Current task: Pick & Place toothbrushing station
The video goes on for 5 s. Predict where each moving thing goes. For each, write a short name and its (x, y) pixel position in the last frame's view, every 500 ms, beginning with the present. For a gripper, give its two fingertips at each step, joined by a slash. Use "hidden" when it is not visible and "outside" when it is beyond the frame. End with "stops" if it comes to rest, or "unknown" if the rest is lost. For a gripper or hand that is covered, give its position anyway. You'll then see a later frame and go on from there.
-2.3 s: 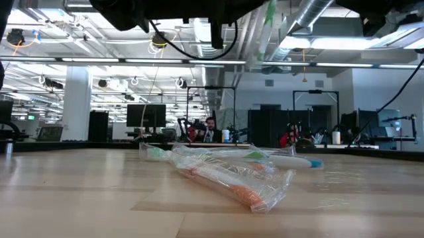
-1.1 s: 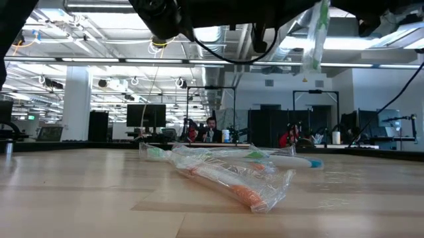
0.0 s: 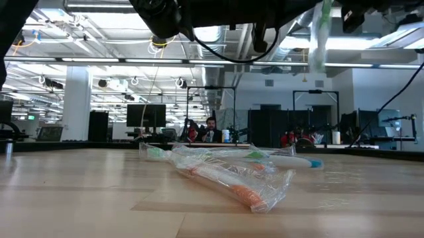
wrapped green toothbrush: (321, 32) (330, 31) (343, 30) (389, 20) (417, 15) hidden hidden hidden hidden hidden hidden
robot's left gripper: outside (323, 0)/outside (317, 4)/outside (316, 8)/(318, 5) (316, 9)/(318, 5) (316, 11)/(318, 7) (316, 14)/(318, 10) (316, 14)/(318, 11) (314, 18)/(316, 14) (313, 21)/(316, 18) (313, 23)/(315, 20)

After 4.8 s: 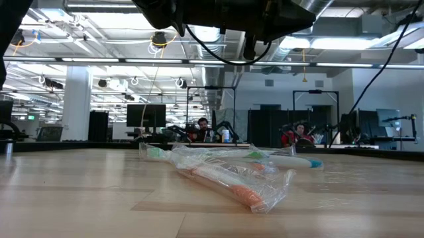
robot's left gripper: (313, 22)/(315, 18) (313, 25)/(315, 21) (313, 25)/(315, 22) (313, 25)/(315, 22) (313, 26)/(315, 23) (307, 47)/(310, 44) (269, 60)/(270, 58) (243, 82)/(245, 81) (208, 124)/(208, 124) (189, 143)/(189, 143) (181, 150)/(180, 152)

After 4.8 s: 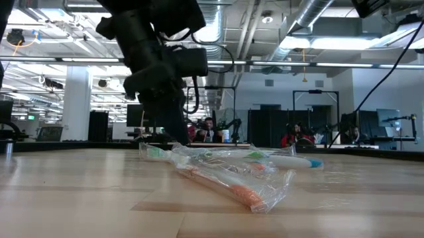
wrapped blue toothbrush: (260, 158) (261, 158) (263, 158) (265, 157) (266, 159) (256, 114) (247, 69) (253, 42) (269, 38) (286, 41) (303, 44)
robot's left gripper: (188, 143)/(187, 144) (188, 147)/(187, 149) (189, 147)/(188, 149) (190, 151)/(190, 153) (191, 149)/(191, 149) (204, 84)/(204, 84) (222, 14)/(222, 14) outside outside outside outside
robot's right gripper: outside outside outside outside outside outside outside outside outside outside outside/(297, 4)

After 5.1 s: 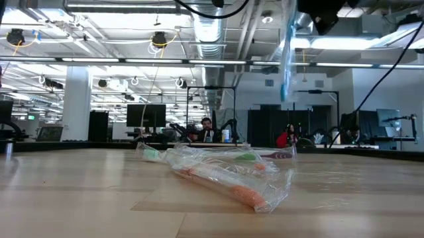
wrapped blue toothbrush: (289, 45) (300, 46) (305, 45) (332, 32) (403, 22) hidden hidden hidden hidden hidden hidden
robot's right gripper: outside/(292, 7) outside/(283, 8) (287, 4)/(286, 4) outside outside outside outside outside outside outside outside

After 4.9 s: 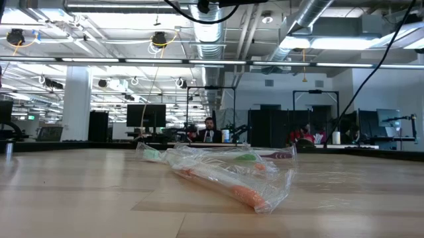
robot's left gripper: outside (269, 11)/(270, 10) (252, 62)/(252, 62) (214, 102)/(214, 102) (188, 133)/(188, 133) (180, 141)/(181, 141) (183, 140)/(185, 139) (183, 143)/(185, 143) (177, 153)/(179, 153) (182, 150)/(184, 149) (180, 151)/(180, 151)

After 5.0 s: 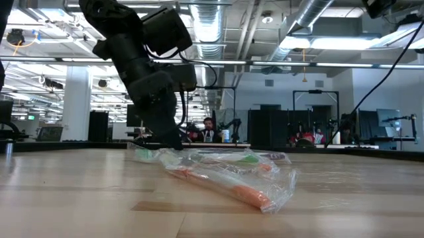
wrapped purple toothbrush: (235, 155) (229, 153) (225, 152) (256, 136) (286, 89) (295, 67) (285, 39) (281, 34) (281, 34) (280, 36) (278, 38)
robot's left gripper: (180, 151)/(180, 151) (174, 157)/(174, 157) (176, 156)/(176, 156) (207, 124)/(207, 124) (237, 83)/(237, 83) (252, 59)/(252, 59) (247, 33)/(247, 33) (243, 21)/(244, 21) stops
robot's right gripper: outside outside outside outside outside/(338, 1) outside/(323, 0) (309, 4)/(301, 8) (280, 5)/(275, 7) (270, 25)/(266, 22) (266, 29)/(262, 26) (264, 31)/(261, 28)

